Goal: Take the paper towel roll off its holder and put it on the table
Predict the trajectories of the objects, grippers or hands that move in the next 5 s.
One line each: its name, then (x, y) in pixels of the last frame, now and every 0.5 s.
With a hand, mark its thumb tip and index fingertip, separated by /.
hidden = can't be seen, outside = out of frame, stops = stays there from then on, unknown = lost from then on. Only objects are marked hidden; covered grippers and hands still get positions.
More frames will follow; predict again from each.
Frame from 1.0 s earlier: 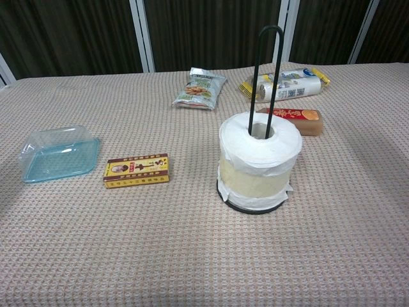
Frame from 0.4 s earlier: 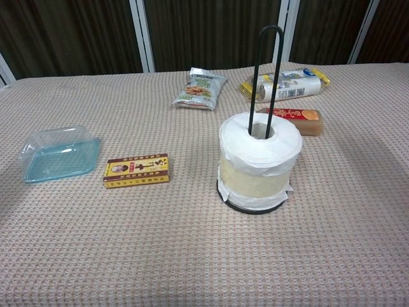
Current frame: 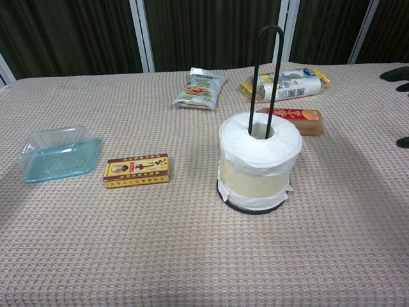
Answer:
white paper towel roll: (258, 161) (258, 161) (258, 161) (248, 160) (251, 142) (269, 90) (290, 27) (341, 21) (386, 114) (389, 163) (386, 164)
black wire paper towel holder: (258, 133) (258, 133) (258, 133) (250, 132) (249, 129) (256, 123) (255, 118) stops
black and silver robot hand: (398, 143)/(381, 77) (331, 152)/(313, 95) (293, 161)/(275, 106) (264, 168)/(254, 114) (259, 147)/(257, 96) (270, 120)/(268, 67) outside outside outside (408, 150)/(386, 95) outside

